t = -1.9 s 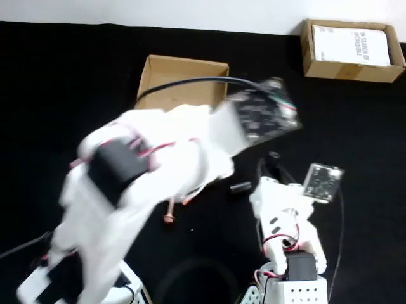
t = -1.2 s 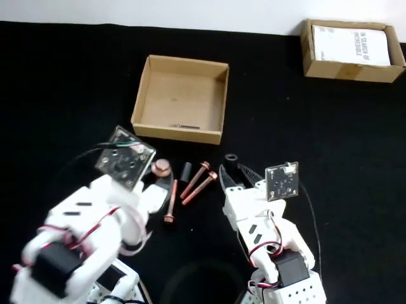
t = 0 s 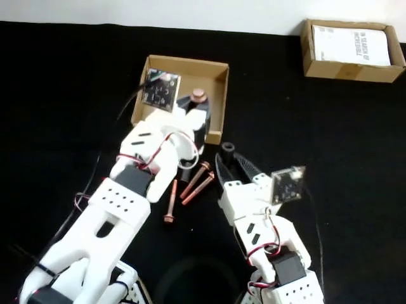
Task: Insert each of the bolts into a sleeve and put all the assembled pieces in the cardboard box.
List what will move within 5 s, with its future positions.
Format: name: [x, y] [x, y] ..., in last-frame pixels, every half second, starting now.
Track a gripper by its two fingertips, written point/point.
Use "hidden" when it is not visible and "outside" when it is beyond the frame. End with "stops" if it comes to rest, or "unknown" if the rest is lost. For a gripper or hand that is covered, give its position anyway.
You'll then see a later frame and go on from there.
copper bolt: [198, 106] [220, 107] [242, 108] [237, 101] [237, 105] [237, 110] [233, 126] [232, 141] [225, 123] [219, 105] hidden
black sleeve: [227, 154] hidden hidden [231, 147] [231, 147] [231, 147] [231, 146] [231, 145] [226, 126] [221, 106] hidden
left gripper: [192, 97]/[206, 100] [216, 96]/[231, 100] [240, 96]/[255, 101] [234, 87]/[250, 92] [234, 92]/[249, 97] [234, 97]/[249, 102] [224, 115]/[246, 127] [207, 132]/[251, 162] [143, 141]/[169, 158] [78, 151]/[87, 153] [73, 167]/[79, 166]
right gripper: [218, 154]/[235, 153] [220, 153]/[238, 149] [223, 151]/[241, 146] [223, 149]/[239, 143] [223, 150]/[239, 144] [223, 150]/[240, 144] [223, 149]/[239, 144] [223, 148]/[239, 141] [217, 129]/[234, 123] [212, 111]/[229, 105] [200, 116]/[210, 106]

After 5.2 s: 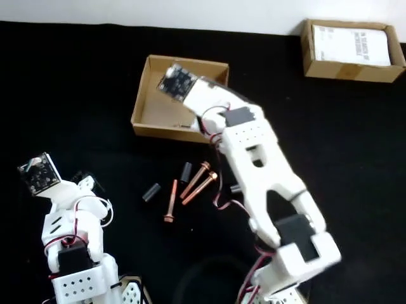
black sleeve: [151, 193] [151, 193] [151, 193] [151, 193] [151, 193] hidden hidden hidden hidden hidden [252, 116]
left gripper: [75, 173]/[81, 172] [77, 174]/[83, 172] [77, 174]/[83, 172] [56, 188]/[62, 186] [30, 228]/[36, 225] [30, 229]/[36, 226] [32, 227]/[38, 224] [32, 227]/[38, 224] [35, 225]/[41, 222] [47, 217]/[53, 214] [71, 206]/[77, 203]
right gripper: [195, 123]/[202, 111] [193, 129]/[199, 118] [184, 133]/[191, 118] [165, 169]/[175, 155] [149, 198]/[161, 183] [146, 199]/[157, 184] [152, 199]/[149, 186] [151, 191]/[144, 181] [142, 145]/[138, 133] [195, 58]/[211, 50] [243, 127]/[261, 119]

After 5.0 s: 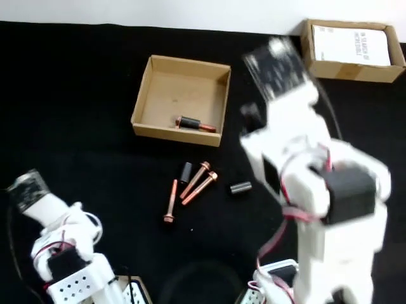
black sleeve: [252, 116] [295, 160] [323, 183] [332, 186] [333, 186] [332, 185] [326, 183] [319, 182] [311, 180] [307, 179] [307, 179]
copper bolt: [171, 202] [171, 202] hidden hidden [160, 199] [145, 181] [134, 170] stops
left gripper: [71, 206]/[77, 203] [102, 194]/[112, 193] [142, 201]/[157, 203] [163, 207]/[178, 212] [159, 200]/[168, 206] [137, 178]/[141, 186] [124, 167]/[128, 176] [123, 168]/[128, 177] [122, 168]/[128, 177] [116, 165]/[121, 174] [120, 164]/[119, 173]
right gripper: [243, 127]/[261, 119] [286, 164]/[303, 163] [313, 182]/[330, 186] [322, 184]/[339, 190] [323, 184]/[340, 189] [322, 183]/[339, 189] [317, 182]/[334, 187] [310, 181]/[327, 185] [303, 180]/[320, 182] [299, 179]/[315, 181] [299, 179]/[315, 181]

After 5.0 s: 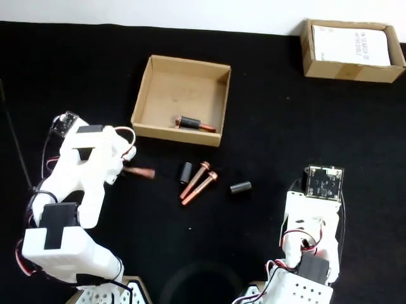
black sleeve: [307, 179] [286, 177] [243, 165] [235, 163] [227, 160] [220, 158] [220, 158] [220, 158] [220, 158] [220, 158] [213, 147]
copper bolt: [133, 170] [131, 175] [121, 157] [150, 139] [180, 120] [206, 107] [212, 115] [216, 124] [217, 136] [219, 150] [214, 144]
left gripper: [120, 164]/[119, 173] [126, 164]/[121, 171] [119, 143]/[112, 148] [147, 127]/[148, 131] [175, 111]/[184, 115] [199, 99]/[214, 103] [206, 108]/[221, 112] [210, 119]/[224, 122] [208, 132]/[227, 136] [181, 132]/[238, 147] [156, 138]/[206, 150]
right gripper: [299, 179]/[315, 181] [278, 177]/[295, 177] [233, 167]/[251, 168] [225, 164]/[242, 164] [217, 162]/[234, 160] [210, 160]/[227, 157] [210, 160]/[227, 157] [210, 160]/[226, 157] [211, 160]/[227, 157] [211, 160]/[227, 157] [205, 150]/[219, 145]

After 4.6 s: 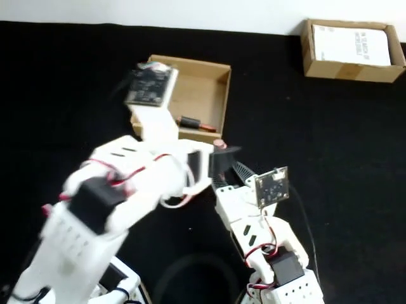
copper bolt: [195, 125] [195, 125] [195, 125] [195, 125] [196, 127] [198, 130] stops
black sleeve: [220, 158] [211, 144] [201, 130] [192, 117] hidden hidden [218, 97] stops
copper bolt: [219, 153] [212, 141] [205, 130] [197, 118] hidden hidden [219, 99] stops
open cardboard box: [182, 100] [182, 100] [182, 100] [182, 100] [185, 101] [190, 104] stops
left gripper: [174, 132]/[240, 149] [151, 139]/[198, 151] [129, 147]/[155, 152] [107, 155]/[113, 154] [107, 155]/[113, 154] [107, 155]/[113, 154] [107, 155]/[113, 154] [107, 155]/[113, 154] [106, 156]/[113, 155] [106, 164]/[113, 163] [106, 178]/[114, 176]
right gripper: [211, 160]/[227, 157] [203, 147]/[217, 142] [196, 135]/[206, 126] [189, 123]/[195, 111] [198, 121]/[205, 109] [201, 124]/[216, 104] [218, 168]/[230, 145] [234, 196]/[238, 176] [240, 193]/[239, 178] [246, 180]/[248, 170] [252, 160]/[262, 153]

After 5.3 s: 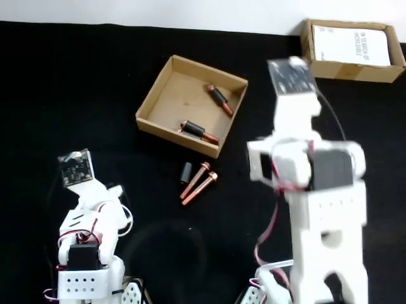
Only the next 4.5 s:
black sleeve: [263, 143] [298, 166] [316, 183] [314, 193] [313, 193] [313, 193] stops
copper bolt: [195, 180] [195, 180] [195, 180] [195, 180] [195, 180] [195, 180] [195, 180] [192, 179] [192, 179] [187, 176]
left gripper: [107, 186]/[114, 184] [129, 177]/[143, 179] [164, 178]/[180, 183] [185, 177]/[199, 183] [197, 176]/[211, 184] [197, 172]/[213, 180] [195, 170]/[209, 177] [193, 168]/[208, 174] [190, 169]/[203, 175] [187, 166]/[196, 171]
right gripper: [256, 148]/[271, 144] [288, 167]/[305, 169] [305, 180]/[323, 185] [303, 190]/[321, 196] [303, 190]/[320, 196] [303, 190]/[320, 196] [302, 190]/[320, 196] [302, 190]/[320, 196] [302, 190]/[320, 196] [301, 187]/[320, 193]

